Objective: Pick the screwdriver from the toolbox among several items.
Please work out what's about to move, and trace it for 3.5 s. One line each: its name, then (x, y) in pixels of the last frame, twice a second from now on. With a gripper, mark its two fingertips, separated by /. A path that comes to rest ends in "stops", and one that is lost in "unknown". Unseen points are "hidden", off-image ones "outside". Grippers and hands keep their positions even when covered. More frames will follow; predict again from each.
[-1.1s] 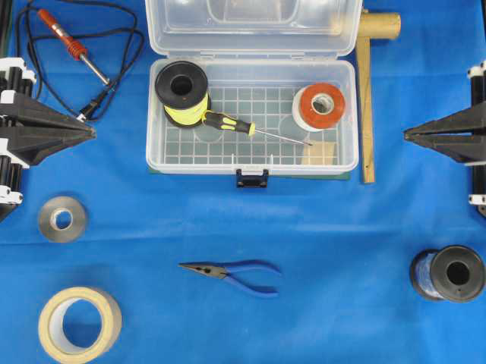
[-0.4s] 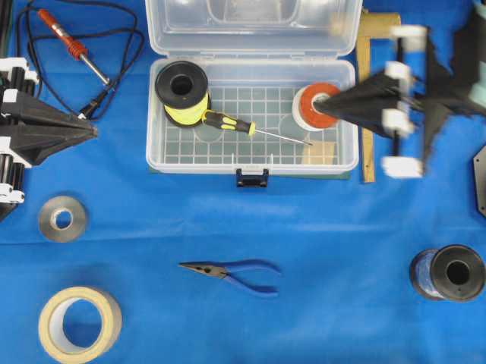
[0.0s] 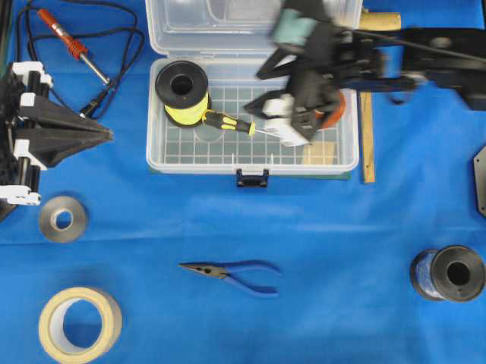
yellow and black screwdriver: (254, 129) (254, 129) (254, 127) (250, 170) (247, 213) (241, 243) (237, 248) (237, 248)
left gripper: (112, 133)/(112, 137) (115, 133)/(115, 137) (113, 133)/(113, 137) (112, 130)/(112, 135) (111, 127)/(111, 132) (111, 124)/(111, 129) stops
right gripper: (257, 75)/(245, 108) (231, 108)/(222, 133) (229, 117)/(224, 129) (224, 159)/(220, 172) (220, 201)/(216, 214) (216, 231)/(213, 244) (215, 233)/(211, 253) (218, 229)/(212, 256)

